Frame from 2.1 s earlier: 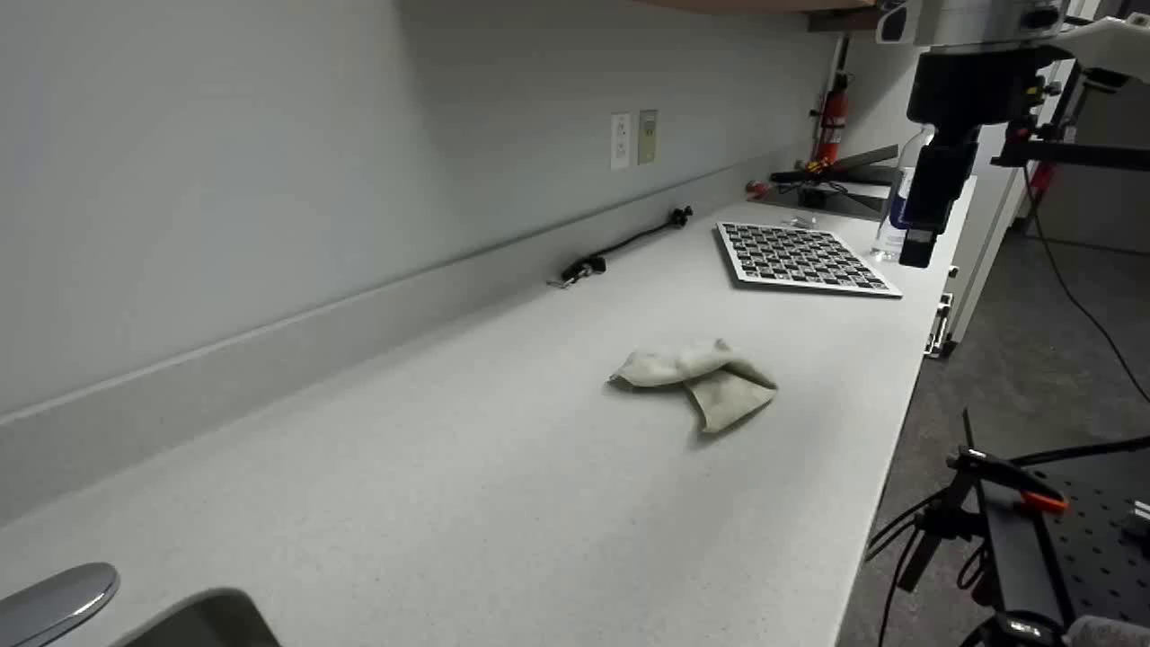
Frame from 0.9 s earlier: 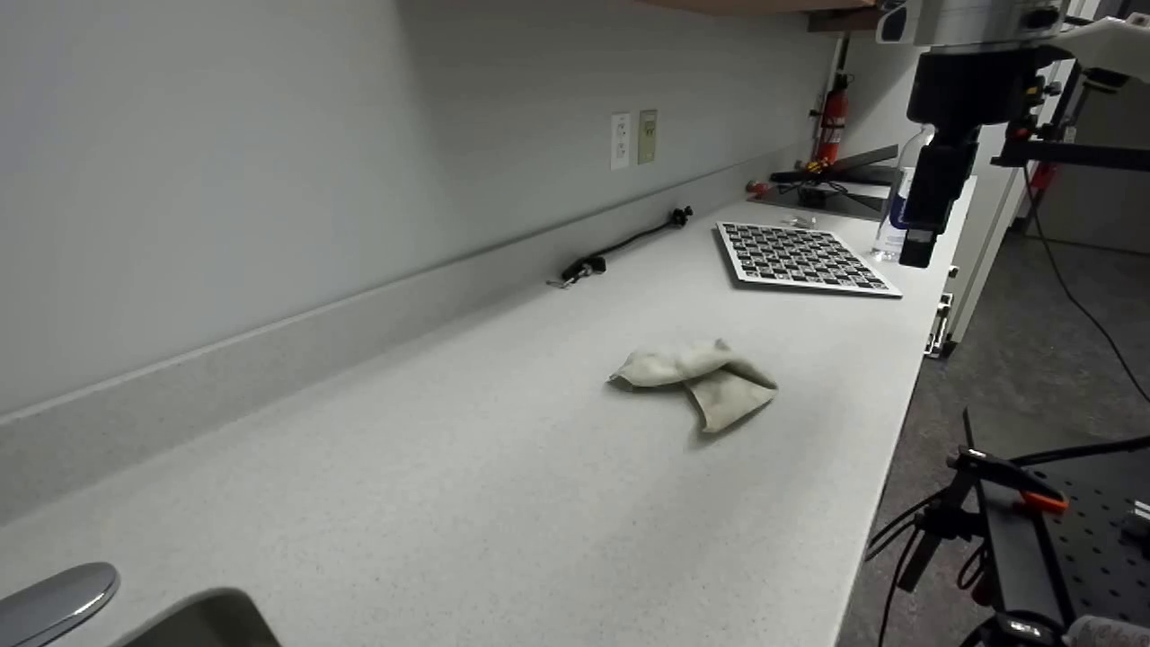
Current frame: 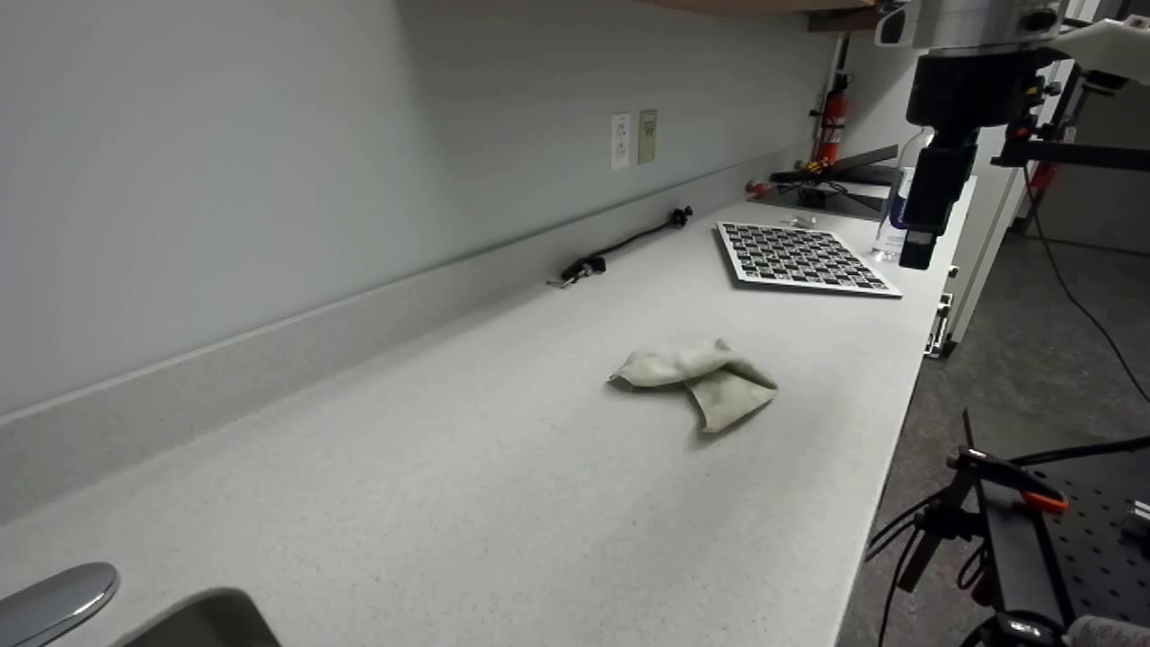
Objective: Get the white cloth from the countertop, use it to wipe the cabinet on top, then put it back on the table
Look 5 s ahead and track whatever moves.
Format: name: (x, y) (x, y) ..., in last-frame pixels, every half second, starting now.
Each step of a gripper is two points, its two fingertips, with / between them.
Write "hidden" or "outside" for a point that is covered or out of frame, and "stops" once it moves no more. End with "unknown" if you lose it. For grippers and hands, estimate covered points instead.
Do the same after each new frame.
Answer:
gripper: (931, 232)/(914, 263) (894, 249)/(877, 281) (823, 290)/(797, 320) (806, 310)/(776, 341) (810, 326)/(777, 356) (785, 365)/(729, 382) (755, 365)/(694, 371) (752, 391)/(692, 401) (741, 373)/(682, 379) (720, 350)/(661, 349) (741, 366)/(684, 371)

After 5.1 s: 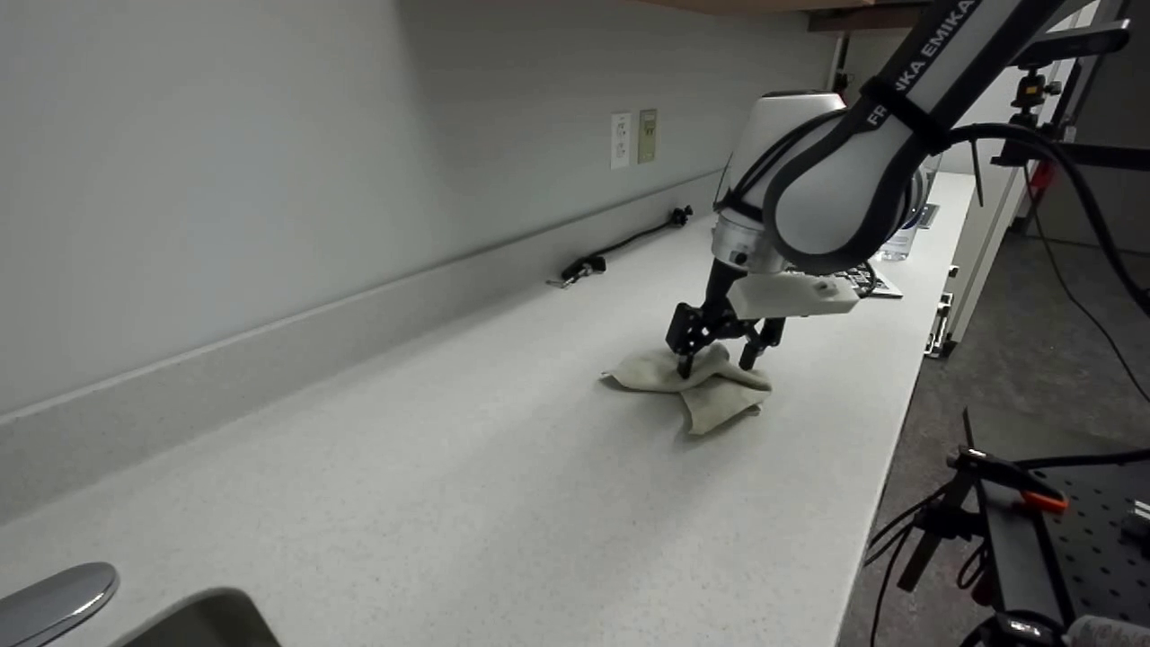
white cloth: (694, 383) (696, 384) (699, 385) (707, 372) (740, 300) (766, 219) (774, 125) (773, 39) (765, 8) (754, 4) (744, 1)
gripper: (742, 370)/(686, 375) (734, 382)/(686, 387) (707, 380)/(693, 382) (710, 369)/(703, 371) (736, 304)/(730, 307) (762, 209)/(758, 211) (761, 112)/(758, 114) (768, 23)/(764, 24) outside outside outside

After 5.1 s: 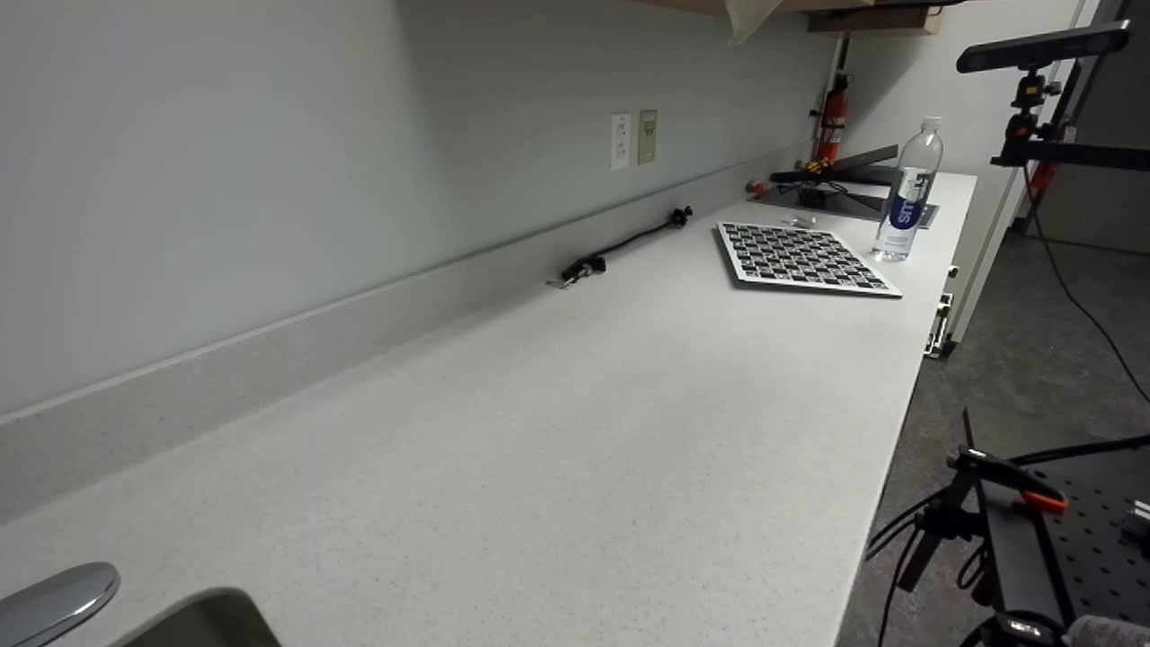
white cloth: (742, 0) (735, 0) (740, 8) (749, 17) (757, 3) hidden hidden hidden hidden (704, 3) (706, 36)
gripper: outside outside outside outside outside outside outside outside outside outside (707, 13)/(700, 12)

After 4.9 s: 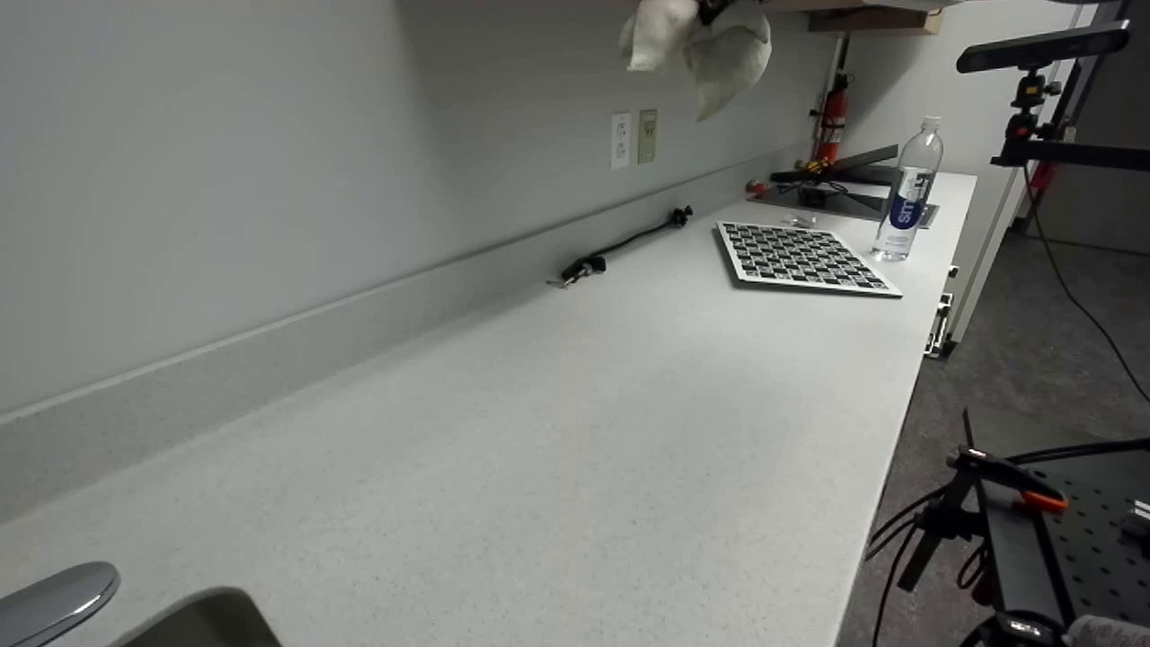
white cloth: (701, 41) (738, 3) hidden hidden hidden hidden hidden (709, 31) (694, 123) (705, 194) (716, 223)
gripper: (706, 18)/(698, 18) outside outside outside outside outside outside (708, 21)/(700, 19) (685, 129)/(677, 129) (685, 178)/(679, 179) (714, 197)/(710, 200)

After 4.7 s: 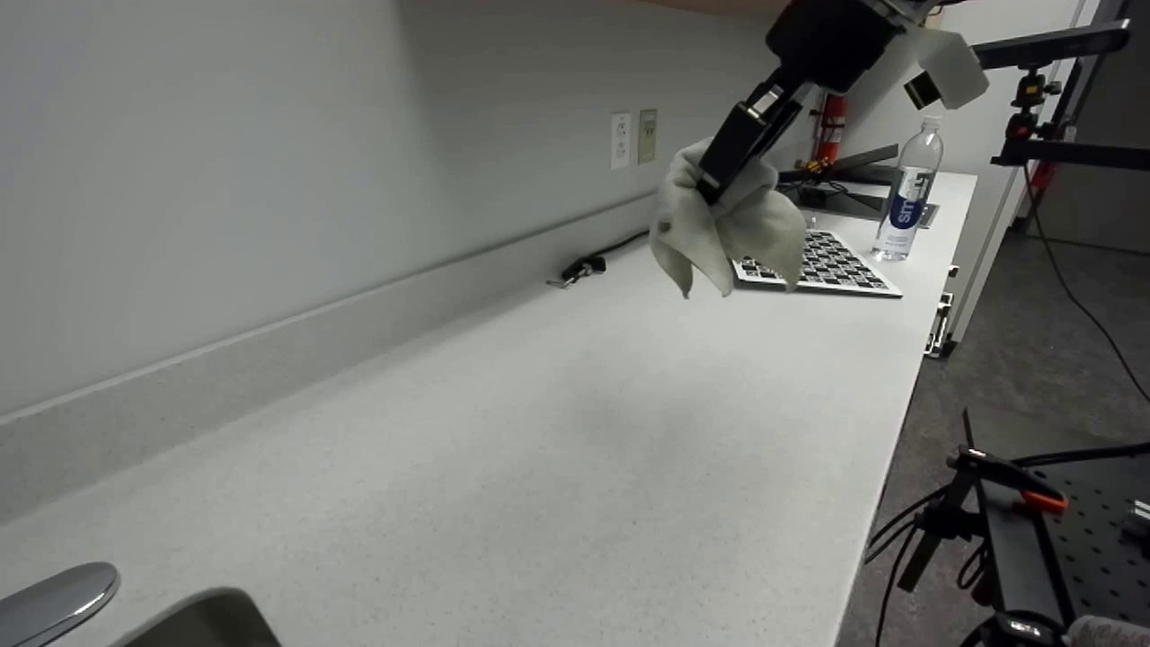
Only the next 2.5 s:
white cloth: (724, 216) (709, 229) (673, 341) (649, 421) stops
gripper: (703, 199)/(698, 202) (716, 185)/(707, 194) (720, 158)/(700, 174) (726, 116)/(705, 129) (773, 86)/(758, 95) (803, 43)/(787, 50)

